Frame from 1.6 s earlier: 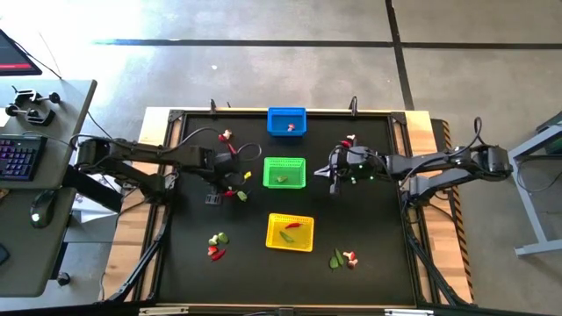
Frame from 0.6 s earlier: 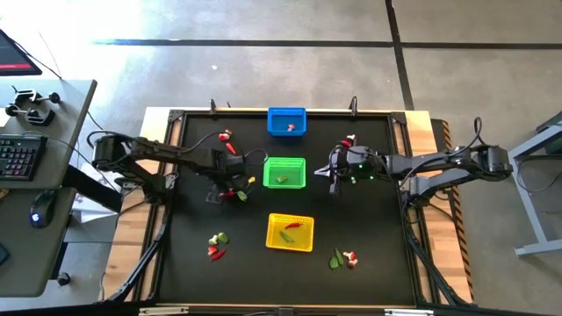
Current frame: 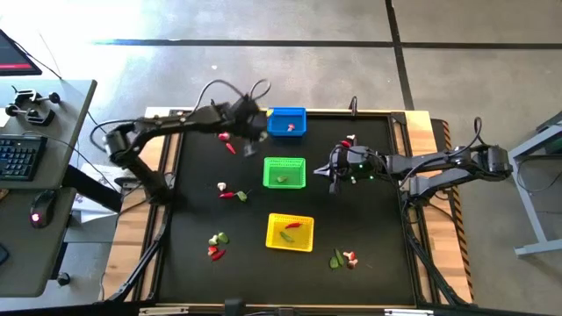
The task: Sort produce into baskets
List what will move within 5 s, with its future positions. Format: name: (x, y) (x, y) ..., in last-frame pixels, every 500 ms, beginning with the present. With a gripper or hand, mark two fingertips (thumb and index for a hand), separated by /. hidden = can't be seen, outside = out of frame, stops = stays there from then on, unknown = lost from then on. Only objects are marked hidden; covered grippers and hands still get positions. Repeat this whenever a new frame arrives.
left gripper: (266, 131)/(265, 136) (272, 124)/(271, 131) (279, 116)/(276, 127) (282, 111)/(279, 123) (273, 112)/(271, 126) (245, 156)/(242, 170) (229, 195)/(224, 207) (225, 219)/(218, 231) (221, 231)/(213, 242) (219, 234)/(213, 243) (218, 235)/(213, 242)

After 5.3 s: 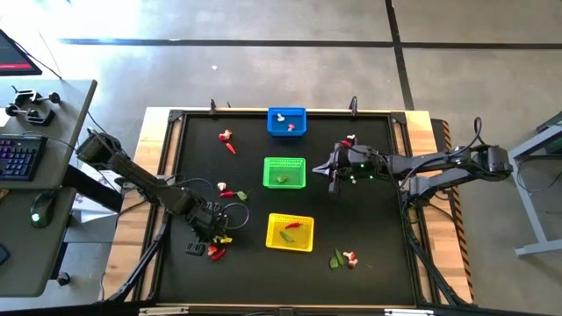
green-capped toy mushroom: (216, 239) (230, 215) (251, 173) (274, 127) (281, 118) (285, 125) stops
left gripper: (217, 236)/(213, 241) (230, 211)/(228, 217) (251, 170)/(250, 175) (274, 125)/(274, 130) (280, 116)/(280, 122) (282, 114)/(282, 123) (283, 115)/(284, 126) (277, 128)/(278, 140) (250, 172)/(249, 183) (244, 190)/(239, 201) (244, 191)/(240, 200)
right gripper: (312, 169)/(312, 171) (312, 169)/(312, 171) (311, 167)/(311, 169) (311, 163)/(311, 165) (311, 162)/(311, 164) (312, 161)/(312, 163) stops

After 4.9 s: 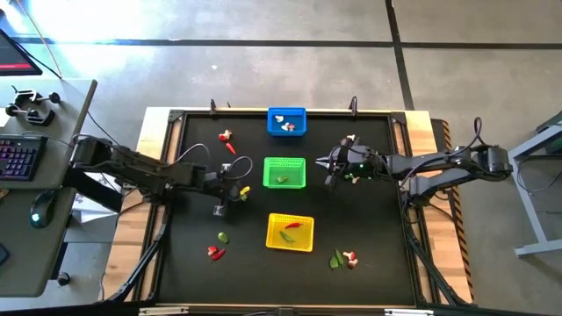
green leafy toy vegetable: (242, 196) (245, 197) (258, 183) (280, 166) (284, 167) (277, 174) stops
red-capped toy mushroom: (350, 255) (350, 255) (350, 255) (350, 255) (350, 255) (350, 255) (350, 255) (350, 255) (350, 254) (346, 248) (339, 237)
left gripper: (244, 190)/(240, 200) (245, 194)/(242, 200) (258, 179)/(256, 185) (280, 163)/(279, 169) (284, 163)/(283, 169) (290, 161)/(288, 172) (300, 161)/(300, 173) (296, 166)/(296, 177) (297, 170)/(297, 181) (297, 169)/(298, 181) (297, 161)/(298, 173)
right gripper: (315, 159)/(315, 162) (315, 159)/(315, 162) (314, 158)/(314, 162) (314, 147)/(313, 151) (315, 147)/(314, 151) (317, 169)/(316, 174) (330, 215)/(332, 222) (347, 243)/(353, 252) (348, 250)/(353, 257) (346, 245)/(349, 250) (339, 233)/(341, 240)

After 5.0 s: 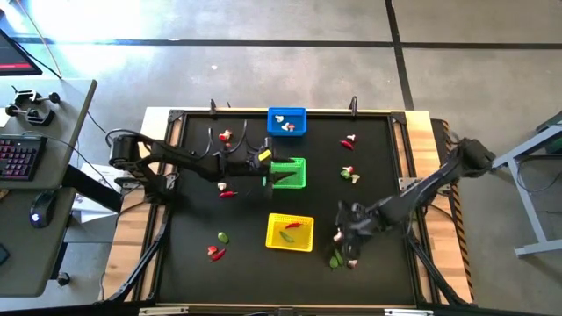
red-capped toy mushroom: (338, 236) (312, 171) (302, 124) (291, 120) stops
left gripper: (297, 161)/(298, 173) (276, 157)/(276, 168) (267, 159)/(267, 167) (267, 158)/(267, 166) (267, 159)/(267, 167) (266, 162)/(266, 167) (263, 163)/(263, 166) (249, 158)/(248, 162) (231, 133)/(228, 140) (226, 133)/(222, 141) (226, 132)/(223, 139)
right gripper: (338, 233)/(341, 239) (313, 168)/(314, 174) (302, 121)/(303, 127) (290, 117)/(293, 123) (288, 118)/(293, 124) (291, 119)/(296, 128) (311, 131)/(313, 141) (331, 157)/(332, 166) (335, 163)/(335, 172) stops

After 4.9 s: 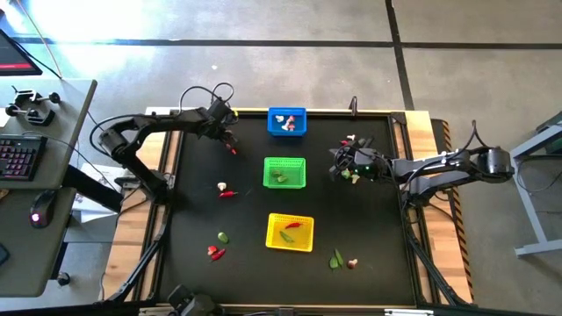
red-capped toy mushroom: hidden hidden (243, 126) (273, 120) (278, 120) stops
left gripper: (226, 133)/(222, 140) (228, 130)/(225, 136) (244, 124)/(241, 130) (274, 118)/(272, 123) (279, 118)/(278, 124) (280, 117)/(278, 125) (283, 116)/(280, 125) (274, 126)/(272, 132) (260, 154)/(259, 159) stops
right gripper: (335, 163)/(335, 173) (335, 163)/(335, 173) (335, 163)/(335, 173) (335, 163)/(335, 173) (335, 163)/(335, 173) (335, 163)/(336, 173) (338, 165)/(339, 175) (342, 169)/(344, 178) (352, 173)/(355, 183) stops
hand on the left: outside outside outside (235, 314)/(234, 304) (241, 311)/(242, 296) (241, 311)/(242, 296) (246, 314)/(246, 306) outside outside outside outside

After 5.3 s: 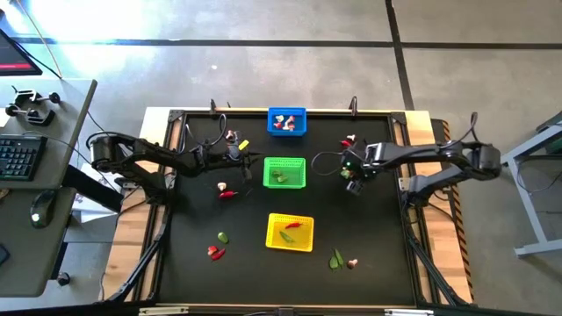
green-capped toy mushroom: hidden hidden (312, 167) (295, 138) (289, 125) (295, 127) stops
left gripper: (264, 154)/(261, 160) (262, 157)/(260, 163) (260, 161)/(259, 166) (258, 162)/(258, 167) (258, 162)/(258, 167) (257, 163)/(257, 167) (244, 175)/(243, 180) (228, 196)/(226, 202) (216, 222)/(212, 228) (215, 237)/(209, 244) (217, 245)/(210, 251)
right gripper: (355, 175)/(355, 181) (337, 170)/(338, 176) (320, 166)/(320, 172) (295, 135)/(297, 141) (288, 122)/(292, 128) (289, 122)/(295, 130) (302, 128)/(306, 136) (306, 137)/(310, 146) stops

